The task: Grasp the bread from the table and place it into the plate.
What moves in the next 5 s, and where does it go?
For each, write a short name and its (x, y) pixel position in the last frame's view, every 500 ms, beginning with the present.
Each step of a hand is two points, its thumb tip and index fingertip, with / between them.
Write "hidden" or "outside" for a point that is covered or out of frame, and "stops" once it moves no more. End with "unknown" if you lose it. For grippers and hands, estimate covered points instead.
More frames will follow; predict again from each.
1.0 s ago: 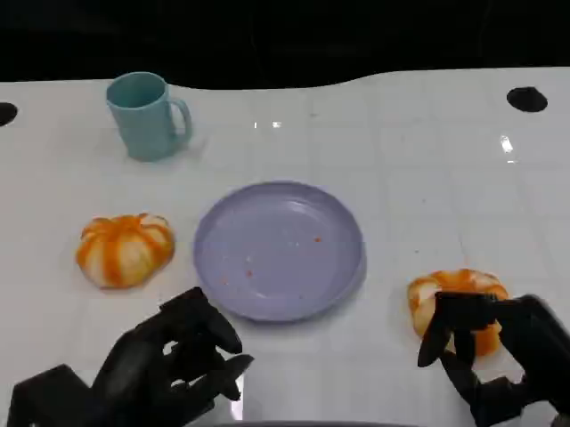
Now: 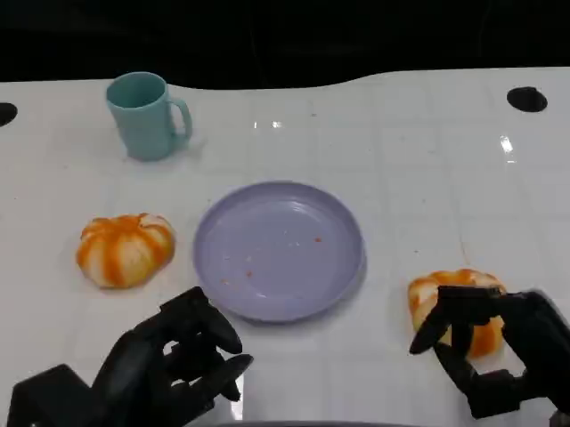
orange-striped bread bun: (458, 314) (458, 314) (458, 314) (458, 314) (458, 314) (457, 314) (451, 308) (446, 285) (439, 258) (429, 223) (382, 215)
left robot hand: (252, 358)/(239, 350) (252, 358)/(239, 351) (255, 359)/(241, 352) (259, 359)/(247, 353) (262, 360)/(249, 354) (265, 361)/(251, 355) (265, 363)/(252, 356) (266, 361)/(254, 354) (268, 359)/(256, 351) (270, 356)/(258, 348) (276, 358)/(264, 350)
right robot hand: (436, 344)/(411, 352) (423, 345)/(387, 295) (467, 375)/(407, 270) (481, 371)/(413, 270) (474, 360)/(416, 269) (462, 349)/(421, 284) (443, 330)/(415, 290) (429, 307)/(409, 270) (417, 280)/(404, 246) (406, 250)/(400, 217) (361, 245)/(354, 213)

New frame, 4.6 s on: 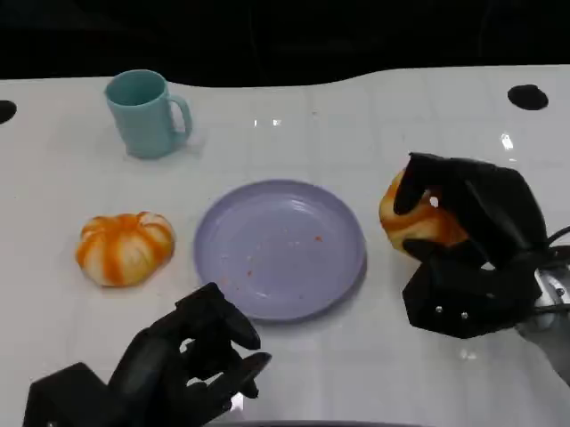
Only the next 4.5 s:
orange-striped bread bun: (427, 216) (370, 215) (313, 214) (303, 234) (292, 253) (285, 265) stops
left robot hand: (270, 356)/(258, 348) (277, 359)/(265, 351) (284, 362)/(272, 353) (285, 363)/(273, 354) (287, 365)/(274, 355) (286, 364)/(273, 354) (282, 360)/(269, 350) (278, 359)/(265, 350) (268, 359)/(255, 349) (263, 359)/(249, 349)
right robot hand: (403, 244)/(399, 212) (350, 245)/(342, 213) (297, 246)/(286, 215) (307, 257)/(284, 203) (317, 268)/(281, 191) (344, 288)/(305, 205) (399, 319)/(369, 257) (453, 346)/(430, 352) (449, 348)/(427, 356) (447, 350)/(426, 358)

